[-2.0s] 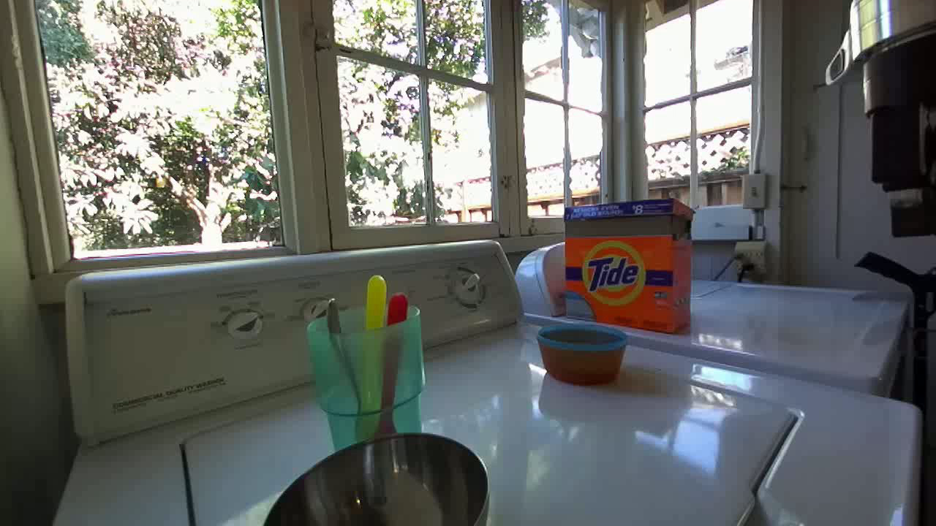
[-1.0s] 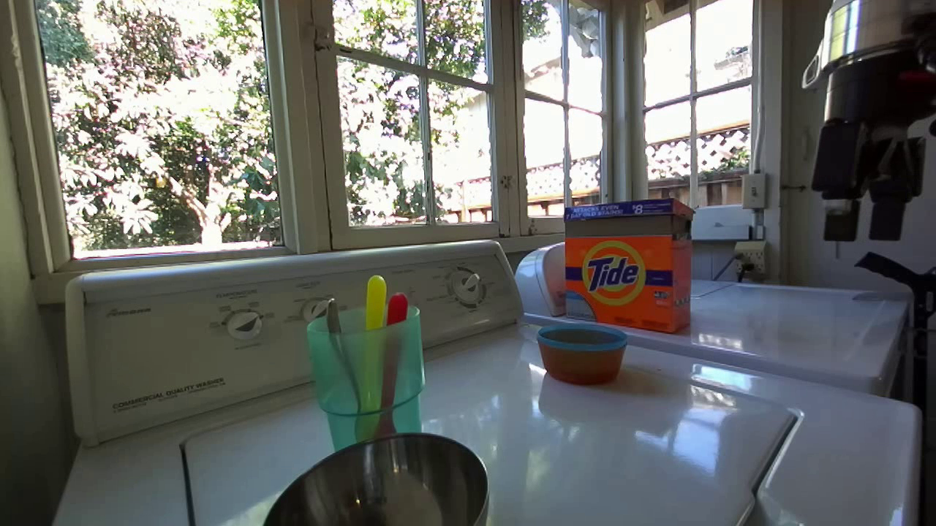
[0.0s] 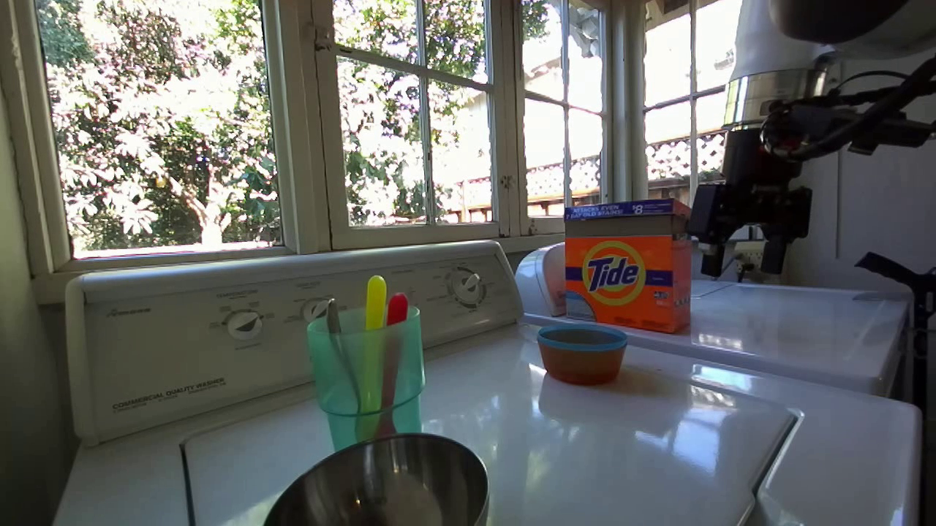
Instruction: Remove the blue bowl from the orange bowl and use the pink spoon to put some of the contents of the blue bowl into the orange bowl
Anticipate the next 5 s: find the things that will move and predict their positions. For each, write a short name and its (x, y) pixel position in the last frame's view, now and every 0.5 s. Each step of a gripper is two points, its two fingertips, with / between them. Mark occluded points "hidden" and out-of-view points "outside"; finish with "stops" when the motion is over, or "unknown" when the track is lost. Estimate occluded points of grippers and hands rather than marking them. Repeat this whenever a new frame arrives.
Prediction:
blue bowl: (582, 351) (582, 351) (582, 351) (582, 351) (580, 351) (578, 351) (577, 351) (577, 351) (577, 353) (576, 352) (553, 335)
orange bowl: (582, 358) (582, 358) (582, 358) (582, 358) (580, 358) (578, 358) (577, 358) (577, 358) (577, 360) (576, 361) (558, 361)
gripper: (767, 274)/(712, 276) (730, 286)/(674, 281) (688, 312)/(640, 311) (642, 330)/(627, 330) (626, 329)/(608, 330) (620, 321)/(592, 322) (617, 332)/(600, 332) (618, 333)/(604, 333) (616, 337)/(610, 338) (612, 334)/(610, 334) (593, 322)/(591, 322)

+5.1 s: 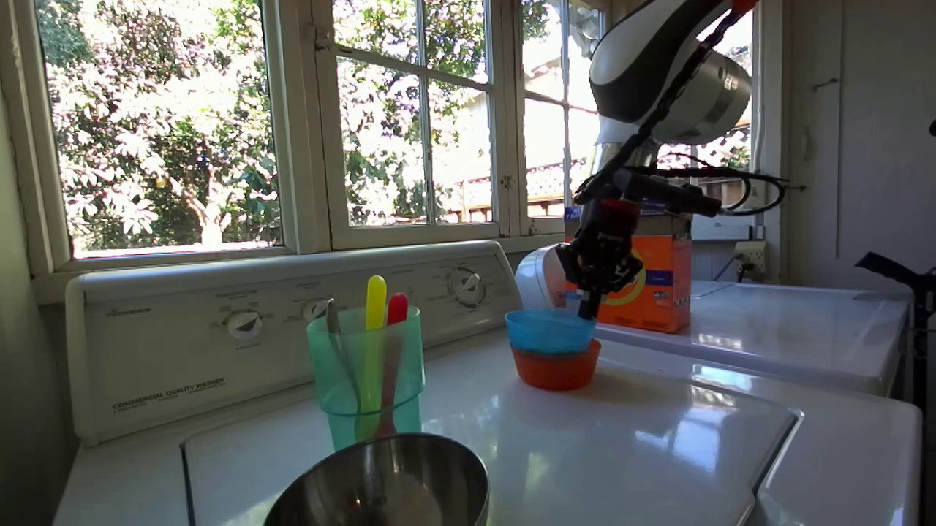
blue bowl: (550, 333) (548, 325) (562, 295) (609, 283) (638, 314) (630, 334) (602, 341) (573, 349) stops
orange bowl: (556, 361) (553, 361) (553, 361) (553, 361) (553, 361) (543, 362) (521, 364) (499, 366) stops
gripper: (588, 320)/(586, 320) (584, 314)/(582, 314) (597, 276)/(595, 276) (644, 268)/(642, 268) (684, 305)/(682, 304) (677, 326)/(675, 325) (637, 337)/(634, 337) (606, 336)/(604, 336) (621, 335)/(593, 331) (616, 276)/(569, 257) (544, 263)/(507, 231)

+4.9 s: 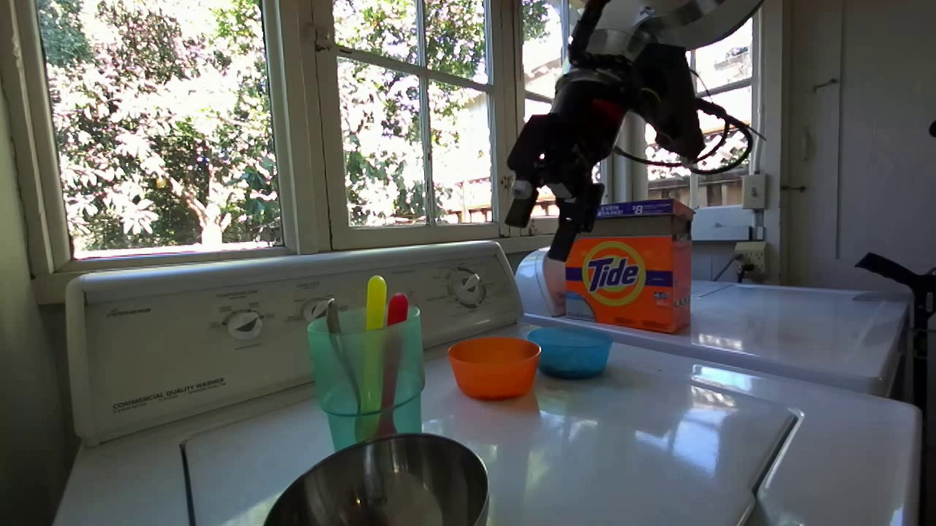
pink spoon: (390, 374) (390, 374) (390, 374) (389, 374) (388, 374) (388, 374) (388, 374) (388, 374) (388, 374) (383, 358) (413, 262)
green plastic cup: (367, 380) (367, 380) (367, 380) (367, 380) (367, 380) (367, 380) (367, 380) (367, 380) (367, 380) (367, 380) (397, 374)
yellow plastic utensil: (373, 359) (373, 359) (373, 359) (371, 359) (369, 359) (365, 359) (364, 359) (364, 359) (364, 359) (364, 359) (393, 358)
metal spoon: (351, 377) (351, 377) (351, 377) (350, 377) (350, 377) (347, 377) (347, 377) (347, 377) (347, 377) (345, 376) (378, 371)
gripper: (556, 259)/(519, 228) (505, 283)/(472, 249) (504, 285)/(477, 253) (476, 272)/(454, 255) (414, 299)/(397, 296) (382, 295)/(365, 292) (387, 288)/(375, 286) (401, 300)/(386, 298) (400, 302)/(396, 301) (394, 289)/(389, 289) (425, 196)/(422, 194)

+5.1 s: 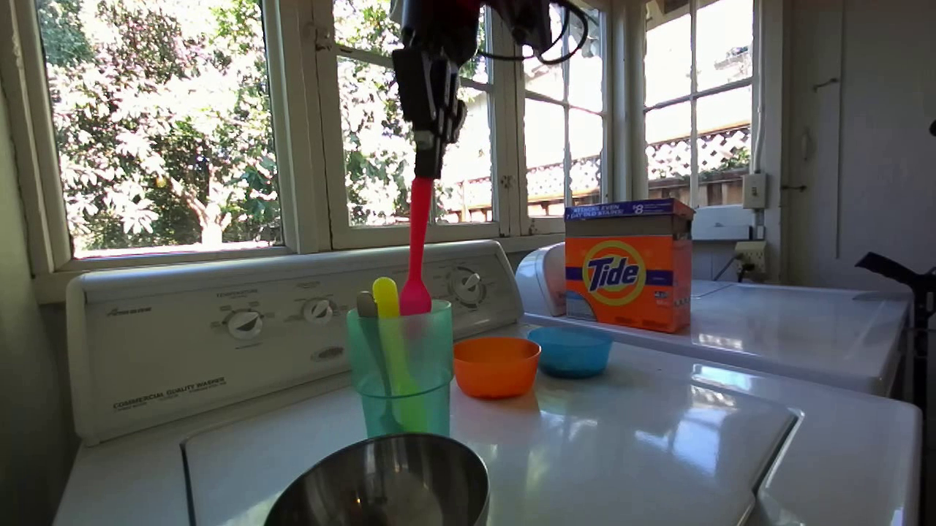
pink spoon: (418, 247) (419, 175) (469, 153) (487, 176) (481, 215) (497, 234) (522, 233) (558, 234) (575, 237) (583, 238) (590, 257)
metal spoon: (383, 370) (420, 373) stops
gripper: (429, 183)/(426, 181) (434, 106)/(431, 103) (483, 94)/(479, 92) (505, 106)/(501, 105) (495, 160)/(491, 159) (503, 176)/(499, 175) (538, 185)/(534, 184) (572, 178)/(567, 177) (581, 182)/(576, 181) (599, 187)/(594, 187) (603, 208)/(598, 207)

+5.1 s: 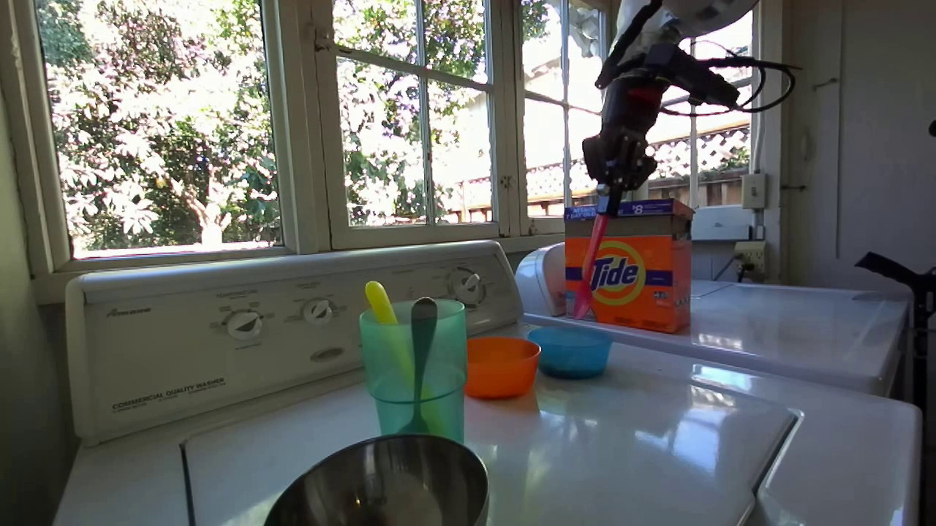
pink spoon: (592, 263) (602, 290) (603, 306) (595, 312) (585, 313) (589, 310) (594, 304) (601, 302) (608, 301) (615, 304) (614, 315)
gripper: (608, 217)/(604, 215) (622, 244)/(617, 242) (625, 263)/(620, 262) (617, 270)/(612, 268) (609, 272)/(604, 269) (617, 269)/(612, 267) (617, 258)/(612, 256) (623, 253)/(619, 250) (639, 261)/(635, 258) (642, 262)/(638, 259) (648, 281)/(644, 278)

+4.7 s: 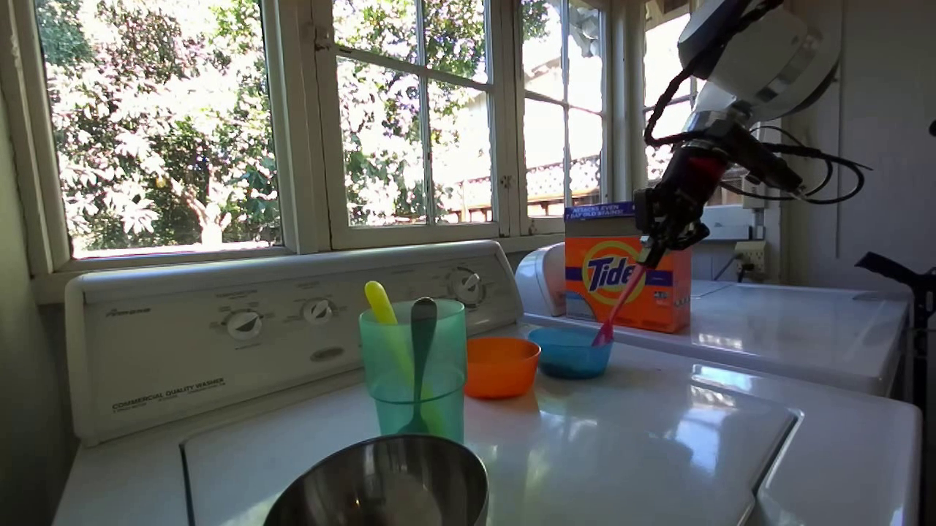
pink spoon: (619, 307) (610, 322) (596, 326) (593, 324) (597, 319) (600, 312) (596, 301) (577, 292) (551, 302) (536, 325) (530, 324)
gripper: (647, 268)/(643, 265) (644, 288)/(639, 285) (629, 297)/(625, 294) (630, 299)/(626, 295) (637, 291)/(633, 287) (642, 284)/(639, 279) (640, 273)/(637, 268) (622, 265)/(619, 260) (589, 270)/(587, 266) (572, 293)/(569, 290) (555, 284)/(553, 282)

